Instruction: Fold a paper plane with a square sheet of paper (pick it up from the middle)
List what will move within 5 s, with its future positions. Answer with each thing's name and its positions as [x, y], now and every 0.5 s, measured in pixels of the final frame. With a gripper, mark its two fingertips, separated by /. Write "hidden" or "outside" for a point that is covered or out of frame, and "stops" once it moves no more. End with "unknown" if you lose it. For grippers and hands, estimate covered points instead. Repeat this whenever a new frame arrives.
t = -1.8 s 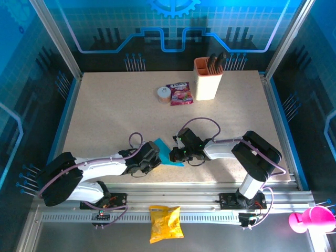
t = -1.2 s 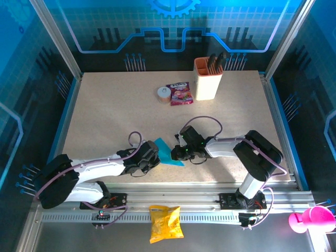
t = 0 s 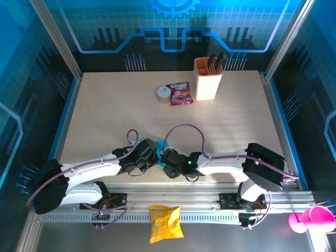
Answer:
robot's left gripper: [156, 159]/[156, 159] [156, 159]/[156, 159] [156, 157]/[156, 157] [151, 152]/[156, 149] [153, 155]/[161, 150] [156, 150]/[165, 144] [159, 150]/[165, 146] [162, 149]/[163, 148] stops
robot's right gripper: [168, 169]/[175, 164] [171, 167]/[174, 164] [172, 165]/[172, 165] [176, 164]/[176, 164] [174, 163]/[174, 163] [174, 163]/[174, 163] [174, 163]/[174, 163] [173, 164]/[175, 163] [173, 163]/[178, 161] [171, 165]/[177, 162] [174, 163]/[177, 162]

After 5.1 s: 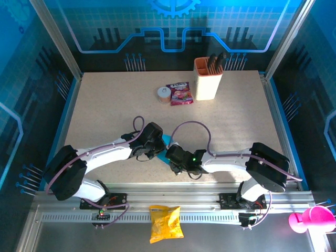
robot's left gripper: [163, 148]/[163, 148] [163, 148]/[163, 148] [162, 149]/[162, 149] [159, 151]/[159, 151] [159, 151]/[159, 151] [158, 152]/[159, 152] [155, 153]/[161, 149] [151, 152]/[160, 147] [152, 151]/[162, 146] [158, 149]/[169, 145] [163, 150]/[167, 149]

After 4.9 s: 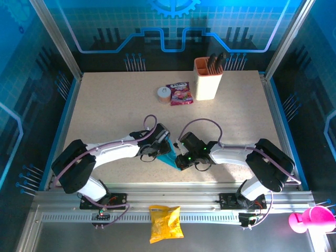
teal folded paper: [166, 152] [166, 155] [165, 158] [165, 158] [165, 158] [165, 159] [164, 159] [164, 159] [164, 159] [164, 159] [166, 157]
robot's left gripper: [161, 151]/[167, 149] [165, 151]/[166, 151] [163, 154]/[163, 153] [163, 155]/[163, 155] [163, 155]/[163, 155] [163, 155]/[163, 155] [163, 155]/[163, 155] [163, 155]/[163, 155] [163, 155]/[163, 155] [162, 156]/[163, 155] [153, 152]/[159, 148]

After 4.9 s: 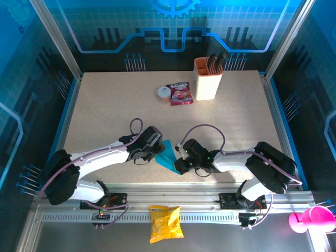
robot's left gripper: [154, 153]/[161, 148] [154, 155]/[154, 155] [164, 154]/[164, 154] [169, 155]/[169, 155] [168, 159]/[169, 159] [169, 161]/[169, 161] [173, 156]/[173, 156] [172, 152]/[173, 152] [171, 150]/[171, 150] [169, 144]/[169, 144] [168, 145]/[169, 145]

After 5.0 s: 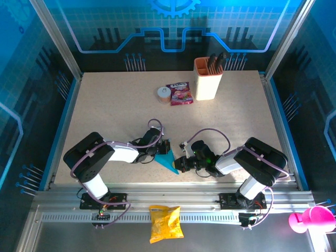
robot's right gripper: [174, 165]/[174, 165] [178, 167]/[181, 166] [172, 163]/[173, 163] [166, 163]/[166, 162] [169, 164]/[170, 164] [168, 161]/[168, 161] [168, 162]/[168, 162] [169, 165]/[169, 165] [170, 166]/[170, 166] [172, 164]/[172, 164] [174, 166]/[174, 166]

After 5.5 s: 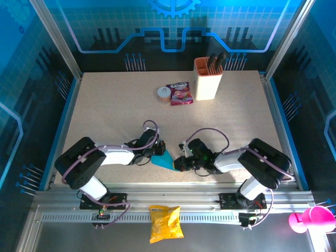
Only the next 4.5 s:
teal folded paper: [161, 157] [160, 157] [159, 157] [157, 157] [154, 156] [153, 156] stops
robot's left gripper: [163, 146]/[164, 146] [168, 148]/[169, 148] [170, 158]/[171, 158] [168, 157]/[169, 157] [165, 155]/[165, 155] [155, 150]/[155, 150] [146, 147]/[146, 147] [144, 145]/[144, 145] [133, 141]/[133, 140] [143, 139]/[144, 138]

